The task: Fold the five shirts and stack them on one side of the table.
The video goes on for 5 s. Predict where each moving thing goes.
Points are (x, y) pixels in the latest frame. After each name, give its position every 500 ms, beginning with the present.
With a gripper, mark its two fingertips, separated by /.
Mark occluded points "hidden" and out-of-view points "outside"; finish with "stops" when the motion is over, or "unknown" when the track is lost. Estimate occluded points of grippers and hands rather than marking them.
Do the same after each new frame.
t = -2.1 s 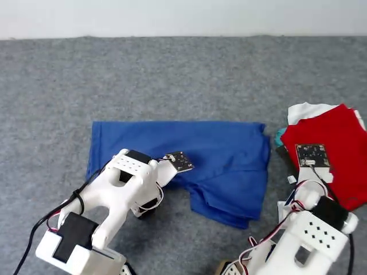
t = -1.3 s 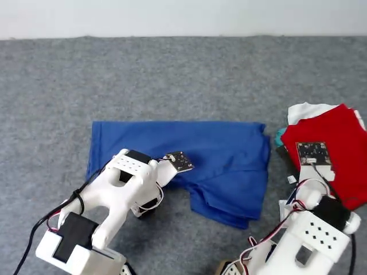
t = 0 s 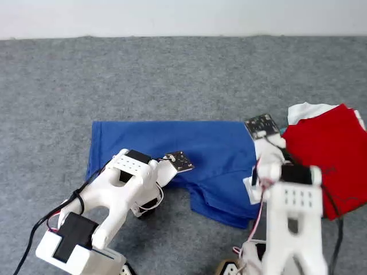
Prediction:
blue shirt: (187, 162) (187, 162) (187, 162) (187, 163) (187, 166) (188, 165) (186, 162) (183, 158) stops
left gripper: (145, 213)/(142, 206) (145, 213)/(142, 206) (145, 213)/(142, 206) (145, 213)/(142, 206) (145, 213)/(142, 206) (145, 213)/(142, 206) (145, 213)/(142, 206) (145, 213)/(142, 206) (145, 213)/(142, 206) (144, 212)/(141, 206) (137, 212)/(133, 208)
right gripper: (252, 200)/(261, 198) (248, 204)/(264, 201) (244, 215)/(260, 212) (242, 223)/(257, 219) (246, 229)/(253, 227) (247, 221)/(252, 219) (238, 200)/(243, 198) (237, 183)/(242, 182) (241, 173)/(245, 172) stops

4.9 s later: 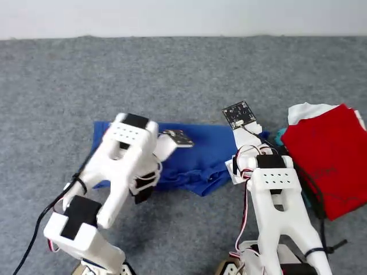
left gripper: (139, 203)/(134, 199) (134, 210)/(130, 206) (136, 163)/(131, 160) (135, 163)/(129, 160) (137, 167)/(132, 163) (168, 185)/(163, 180) (197, 206)/(192, 200) (207, 202)/(203, 196) (211, 195)/(208, 189) (213, 188)/(209, 182) (203, 180)/(199, 175)
right gripper: (241, 173)/(245, 172) (244, 174)/(249, 172) (245, 174)/(250, 172) (245, 165)/(250, 164) (244, 166)/(249, 166) (256, 184)/(261, 184) (282, 187)/(288, 189) (293, 191)/(298, 194) (292, 193)/(297, 195) (289, 194)/(295, 196) (281, 190)/(287, 192)

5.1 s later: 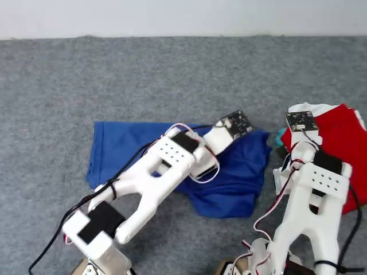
blue shirt: (186, 162) (186, 162) (186, 162) (186, 162) (186, 166) (188, 169) stops
left gripper: (201, 178)/(196, 173) (202, 162)/(197, 157) (201, 159)/(196, 155) (201, 159)/(196, 155) (180, 152)/(174, 149) (174, 161)/(169, 157) (165, 161)/(159, 157) (150, 174)/(134, 164) (129, 180)/(112, 171) (131, 189)/(113, 181) (132, 191)/(113, 183)
right gripper: (279, 190)/(284, 191) (266, 192)/(272, 192) (253, 177)/(259, 176) (244, 183)/(250, 182) (243, 200)/(249, 199) (257, 205)/(262, 205) (252, 217)/(258, 216) (254, 202)/(261, 200) (239, 162)/(251, 160) (246, 158)/(259, 155) (240, 182)/(254, 178)

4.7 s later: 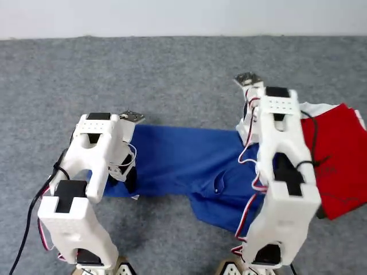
blue shirt: (188, 170) (188, 170) (188, 170) (188, 170) (188, 170) (188, 170) (189, 170) (189, 166) (187, 163) (185, 160) (185, 159)
left gripper: (131, 192)/(114, 184) (132, 190)/(113, 183) (132, 190)/(113, 183) (132, 190)/(113, 182) (132, 190)/(113, 182) (132, 190)/(114, 182) (137, 191)/(119, 182) (140, 191)/(123, 182) stops
right gripper: (248, 156)/(262, 154) (236, 194)/(250, 190) (216, 202)/(230, 195) (205, 192)/(218, 184) (218, 193)/(231, 186) (231, 215)/(245, 209) (239, 230)/(247, 226) (240, 217)/(244, 214) (240, 195)/(245, 192) (242, 176)/(246, 174) (241, 179)/(247, 176)

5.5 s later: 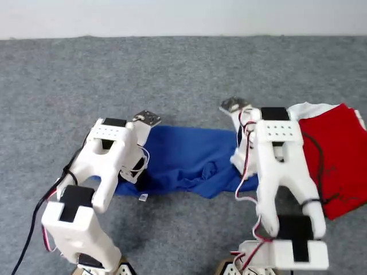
left gripper: (140, 191)/(122, 182) (140, 191)/(122, 181) (140, 191)/(122, 181) (140, 191)/(122, 181) (140, 191)/(122, 181) (140, 191)/(122, 181) (140, 191)/(122, 181) (141, 193)/(123, 183) (132, 187)/(118, 179) (121, 178)/(111, 173) (110, 169)/(104, 167)
right gripper: (241, 179)/(253, 176) (209, 209)/(221, 201) (202, 193)/(210, 188) (196, 179)/(201, 175) (197, 169)/(201, 166) (196, 175)/(200, 172) (198, 188)/(202, 185) (200, 189)/(209, 184) (206, 188)/(216, 182) (212, 187)/(222, 181) (218, 186)/(229, 181)

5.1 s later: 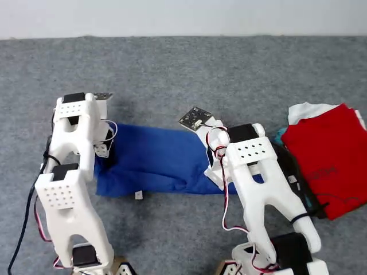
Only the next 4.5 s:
blue shirt: (185, 161) (192, 161) (199, 160) (212, 160) (220, 160) (223, 161) stops
left gripper: (107, 167)/(103, 166) (129, 157)/(124, 155) (151, 146)/(146, 143) (206, 156)/(202, 152) (241, 167)/(238, 162) (253, 177)/(247, 167) (264, 171)/(255, 158) (254, 161)/(244, 149) (205, 160)/(193, 149) (167, 158)/(153, 150)
right gripper: (220, 186)/(230, 180) (240, 180)/(250, 178) (260, 175)/(271, 175) (303, 190)/(311, 194) (319, 199)/(326, 204) (316, 203)/(323, 209) (315, 209)/(322, 215) (304, 202)/(312, 207) (275, 174)/(285, 176) (252, 151)/(263, 151)

